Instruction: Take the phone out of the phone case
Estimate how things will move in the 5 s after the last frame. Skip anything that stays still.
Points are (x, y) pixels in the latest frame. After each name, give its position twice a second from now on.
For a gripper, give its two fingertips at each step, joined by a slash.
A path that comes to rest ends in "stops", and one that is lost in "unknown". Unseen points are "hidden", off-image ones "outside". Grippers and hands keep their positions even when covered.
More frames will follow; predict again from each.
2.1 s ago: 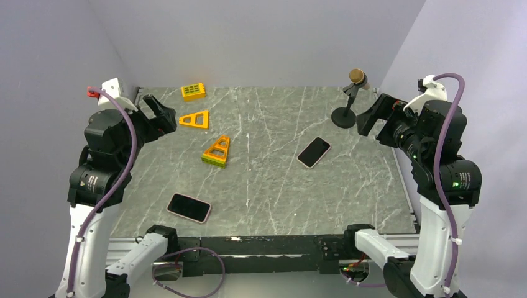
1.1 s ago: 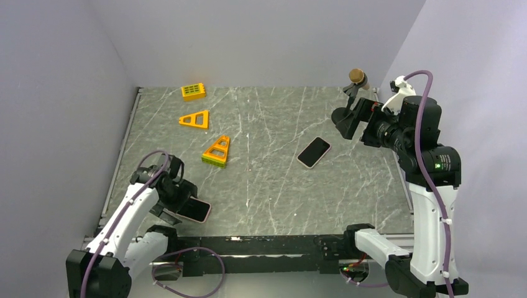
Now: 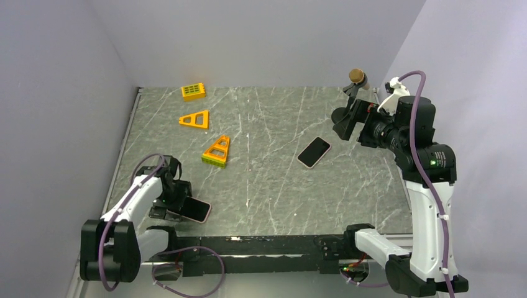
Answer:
black smartphone: (189, 207) (189, 207) (190, 209) (205, 193) (228, 174) (242, 164) (247, 164) (258, 159) (280, 140) (273, 128) (270, 131)
pink phone case: (189, 207) (189, 207) (190, 209) (205, 193) (228, 174) (243, 164) (248, 164) (258, 159) (280, 140) (273, 128) (270, 131)
robot's left gripper: (182, 220)/(189, 197) (183, 219)/(190, 198) (183, 218)/(191, 199) (189, 195)/(199, 177) (224, 179)/(232, 162) (238, 170)/(247, 153) (242, 170)/(253, 153) (244, 168)/(255, 152) (230, 156)/(240, 141) (255, 133)/(262, 121) (268, 122)/(270, 119)
robot's right gripper: (335, 126)/(360, 132) (339, 123)/(364, 132) (338, 124)/(363, 132) (319, 156)/(341, 165) (273, 181)/(289, 183) (256, 179)/(268, 176) (249, 178)/(263, 173) (253, 174)/(254, 174) (276, 153)/(277, 153) (268, 140)/(268, 141) (266, 145)/(266, 145)

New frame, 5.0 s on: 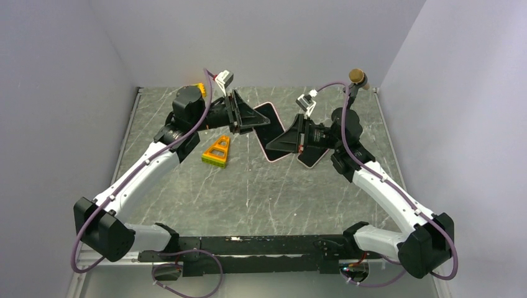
black smartphone: (270, 132) (255, 135) (243, 135) (236, 129) (234, 126) (234, 129) (233, 133) (234, 137) (234, 140) stops
pink phone case: (270, 132) (255, 135) (243, 135) (236, 129) (234, 126) (234, 129) (233, 134) (234, 137) (234, 140) stops
robot's left gripper: (268, 124)/(270, 120) (270, 130)/(271, 129) (239, 134)/(239, 132) (228, 118)/(228, 116) (228, 117)/(228, 115) (227, 119)/(226, 117) (224, 123)/(223, 121) (220, 127)/(219, 124) (230, 132)/(230, 130) stops
robot's right gripper: (266, 146)/(266, 146) (264, 153)/(265, 153) (269, 158)/(276, 159) (260, 141)/(261, 144) (250, 147)/(250, 148) (247, 149)/(247, 149) (244, 152)/(245, 151) (248, 156)/(254, 153) (263, 152)/(266, 153) (259, 148)/(259, 149) (257, 147)/(257, 147)

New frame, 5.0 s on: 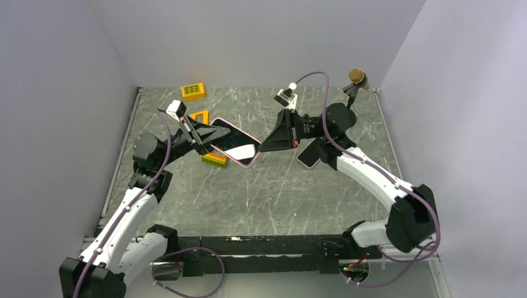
black smartphone: (234, 142) (224, 130) (217, 126) (217, 124) (221, 125) (222, 126) (217, 120) (207, 110) (198, 100) (203, 114) (211, 134)
pink phone case: (234, 142) (224, 130) (217, 126) (217, 124) (221, 125) (222, 126) (217, 120) (207, 110) (198, 100) (203, 114) (211, 134)
robot's left gripper: (230, 131)/(230, 129) (220, 120)/(218, 118) (214, 114)/(213, 113) (212, 109)/(211, 107) (219, 113)/(219, 111) (220, 112)/(219, 110) (218, 111)/(217, 109) (205, 96)/(203, 94) (195, 83)/(193, 81) (197, 89)/(195, 88) (209, 119)/(208, 117)
robot's right gripper: (257, 149)/(257, 149) (248, 133)/(247, 133) (239, 133)/(239, 133) (238, 127)/(237, 127) (249, 128)/(254, 132) (245, 128)/(247, 132) (240, 130)/(239, 131) (231, 114)/(230, 114) (220, 105)/(219, 105) (225, 113)/(224, 113) (244, 141)/(249, 144)

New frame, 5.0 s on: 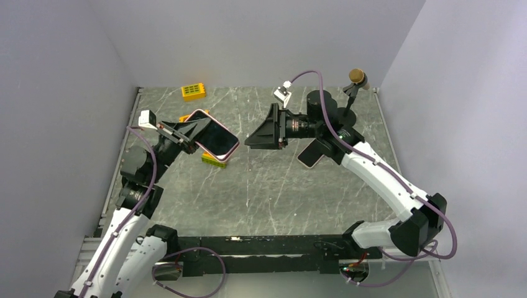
black smartphone: (212, 135) (214, 135) (216, 135) (218, 133) (222, 130) (228, 125) (234, 113) (235, 106) (236, 105) (236, 108) (237, 114)
pink phone case: (212, 135) (214, 135) (216, 135) (218, 133) (222, 130) (228, 125) (234, 113) (235, 107) (236, 105) (236, 108) (237, 115)
robot's left gripper: (210, 119)/(209, 118) (217, 121)/(216, 119) (217, 121)/(217, 119) (219, 119)/(218, 118) (233, 115)/(233, 114) (229, 128)/(230, 119) (223, 139)/(225, 133) (236, 137)/(238, 132) (238, 133)/(240, 130) (241, 128)/(241, 128) (237, 134)/(237, 134)
robot's right gripper: (245, 142)/(250, 145) (243, 141)/(244, 143) (240, 143)/(242, 146) (239, 144)/(241, 146) (237, 148)/(238, 149) (240, 139)/(240, 140) (250, 122)/(249, 124) (248, 120)/(248, 121) (247, 118)/(247, 119) (246, 123)/(246, 124) (246, 133)/(246, 134)

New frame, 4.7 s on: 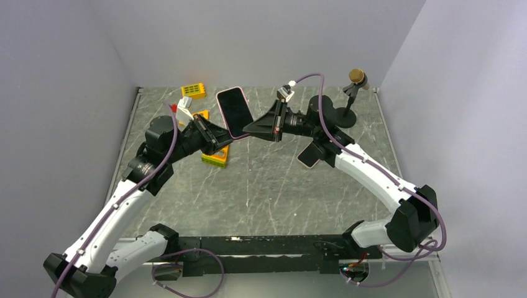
black smartphone: (236, 112) (238, 116) (244, 113) (245, 109) (249, 109) (265, 118) (263, 106) stops
pink phone case: (236, 113) (238, 117) (244, 114) (239, 114) (228, 118) (229, 120) (233, 106) (233, 100) (233, 106) stops
robot's left gripper: (236, 133)/(237, 132) (237, 137)/(237, 136) (240, 132)/(240, 131) (238, 126)/(238, 125) (223, 135)/(224, 135) (220, 138)/(221, 137) (228, 117)/(229, 116) (228, 109)/(228, 109) (228, 116)/(228, 115) (229, 116)/(229, 115) (229, 116)/(234, 111)
robot's right gripper: (244, 129)/(245, 130) (246, 135)/(246, 136) (248, 132)/(248, 133) (249, 124)/(248, 125) (250, 121)/(250, 123) (270, 132)/(271, 133) (265, 118)/(266, 118) (262, 114)/(262, 115) (262, 112)/(266, 116) (271, 113)/(283, 120) (279, 111)/(294, 117)

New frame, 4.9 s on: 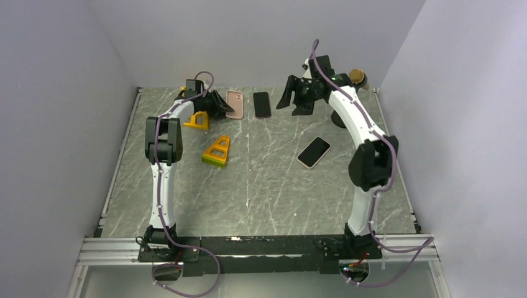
smartphone in pale case: (314, 152) (314, 152) (314, 152) (314, 152) (314, 152) (314, 152) (313, 153) (311, 154) (293, 163) (275, 172) (262, 176)
robot's left gripper: (229, 116)/(233, 112) (227, 117)/(238, 106) (216, 122)/(233, 113) (216, 163)/(239, 162) (216, 168)/(239, 170) (211, 136)/(236, 143) (205, 136)/(230, 145) (199, 153)/(222, 150) (238, 185)/(250, 170) (251, 169)/(262, 155) (253, 169)/(262, 159)
robot's right gripper: (278, 108)/(292, 114) (288, 130)/(303, 136) (299, 142)/(316, 150) (309, 153)/(329, 166) (305, 151)/(323, 164) (304, 149)/(322, 161) (307, 150)/(320, 160) (303, 152)/(318, 160) (278, 173)/(292, 177) (262, 173)/(275, 175) (254, 175)/(266, 175)

